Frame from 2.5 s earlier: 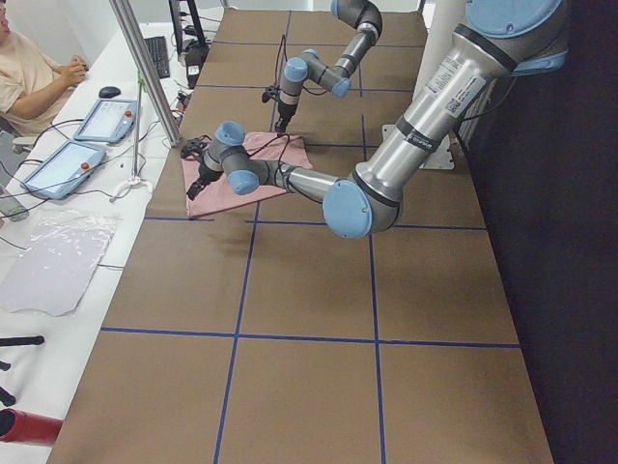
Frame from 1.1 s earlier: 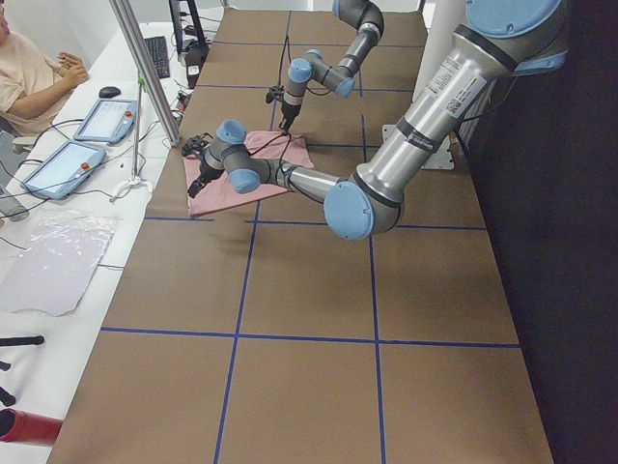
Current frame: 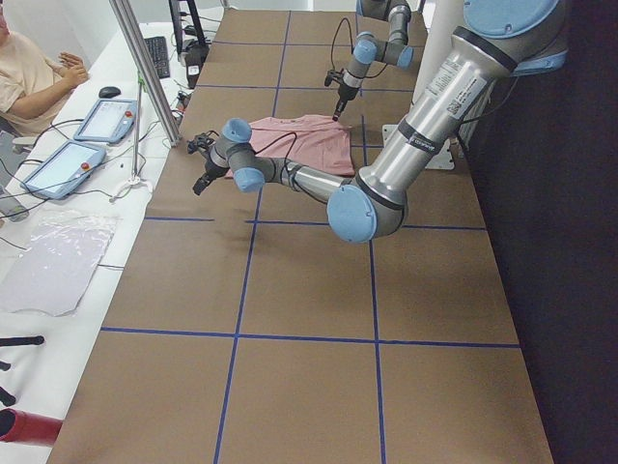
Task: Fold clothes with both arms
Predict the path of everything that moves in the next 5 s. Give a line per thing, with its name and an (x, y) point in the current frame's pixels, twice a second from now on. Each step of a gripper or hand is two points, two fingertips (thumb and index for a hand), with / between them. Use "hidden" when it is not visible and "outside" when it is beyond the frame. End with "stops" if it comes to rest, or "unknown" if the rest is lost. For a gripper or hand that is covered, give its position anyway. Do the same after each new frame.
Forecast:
human hand on the right: (66, 59)/(61, 54) (69, 59)/(68, 55) (72, 59)/(76, 56) (75, 60)/(82, 58) (77, 63)/(86, 65) (75, 62)/(84, 61) (74, 61)/(83, 58) (76, 61)/(85, 57) (78, 62)/(87, 60) stops
robot's left gripper: (198, 193)/(213, 179) (218, 186)/(232, 170) (290, 165)/(298, 145) (339, 166)/(339, 148) (348, 173)/(347, 162) (350, 176)/(349, 166) (352, 175)/(352, 168) (352, 172)/(352, 171) stops
robot's right gripper: (335, 121)/(335, 120) (338, 114)/(341, 107) (339, 111)/(343, 101) (339, 111)/(342, 101) (339, 111)/(343, 101) (339, 111)/(343, 101) (339, 111)/(343, 101) (340, 113)/(344, 103) (341, 122)/(346, 113) (340, 129)/(344, 119) (339, 131)/(343, 123)

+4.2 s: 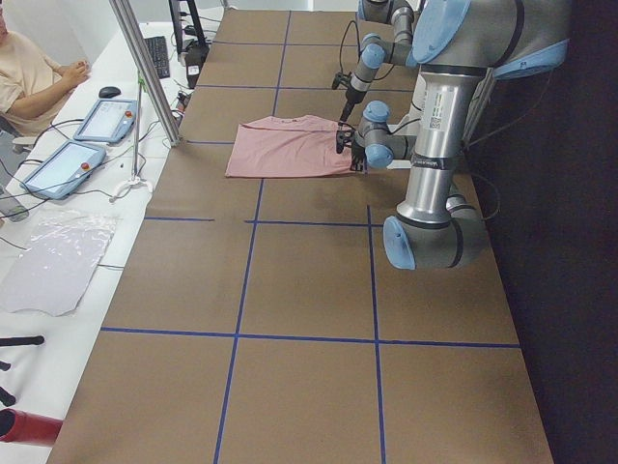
pink shirt: (291, 148) (291, 148) (291, 148) (291, 148) (291, 148) (292, 148) (303, 146) (314, 145) (319, 145) (313, 148) (310, 148)
robot's left gripper: (352, 170)/(352, 169) (352, 169)/(352, 168) (352, 168)/(352, 168) (352, 168)/(352, 168) (352, 168)/(352, 168) (352, 166)/(352, 165) (362, 142)/(362, 142) (372, 119)/(372, 119) (350, 133)/(350, 133) (323, 147)/(323, 147) (273, 169)/(276, 163)
robot's right gripper: (340, 126)/(345, 116) (340, 130)/(344, 121) (339, 132)/(343, 124) (339, 132)/(342, 125) (340, 129)/(340, 129) (339, 128)/(339, 128) (343, 109)/(343, 109) (353, 85)/(353, 85) (335, 101)/(335, 101) (310, 111)/(311, 111) (271, 125)/(274, 120)

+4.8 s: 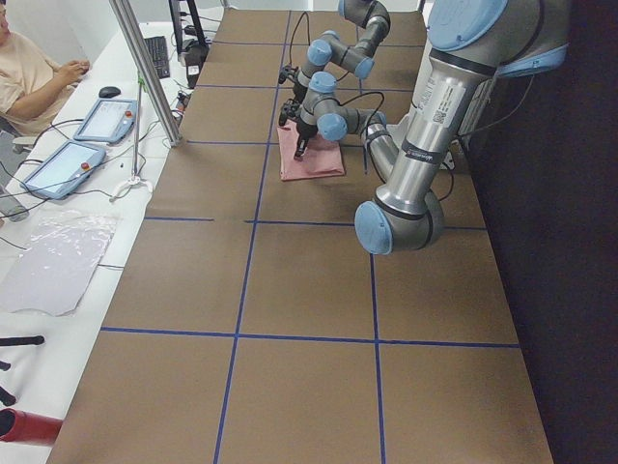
robot's left gripper: (299, 155)/(299, 155) (260, 176)/(268, 163) (258, 173)/(269, 157) (250, 179)/(265, 163) (225, 216)/(247, 201) (236, 283)/(256, 261) (247, 320)/(264, 290) (258, 337)/(273, 303) (259, 331)/(273, 297) stops
robot's right gripper: (292, 117)/(293, 116) (257, 123)/(262, 114) (254, 112)/(261, 100) (269, 83)/(271, 71) (288, 46)/(286, 35) (310, 25)/(312, 16) (316, 12)/(320, 4) (321, 3)/outside stops

